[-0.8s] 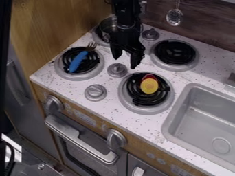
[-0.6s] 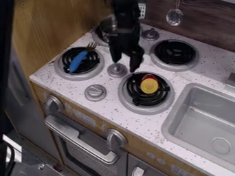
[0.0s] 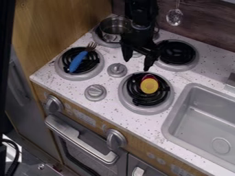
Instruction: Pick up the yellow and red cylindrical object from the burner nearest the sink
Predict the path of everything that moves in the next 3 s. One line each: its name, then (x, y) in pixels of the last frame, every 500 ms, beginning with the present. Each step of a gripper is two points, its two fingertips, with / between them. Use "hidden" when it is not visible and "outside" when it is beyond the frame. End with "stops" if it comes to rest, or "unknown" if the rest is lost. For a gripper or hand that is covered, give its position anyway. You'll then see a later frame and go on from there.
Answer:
yellow and red cylinder: (149, 84) (149, 84) (149, 84) (150, 82) (148, 78) (142, 70) (136, 62)
black robot gripper: (127, 61)/(146, 71) (134, 68)/(156, 76) (138, 82)/(162, 86) (139, 84)/(162, 89) (137, 82)/(160, 87) (132, 74)/(152, 79) (126, 66)/(144, 71)

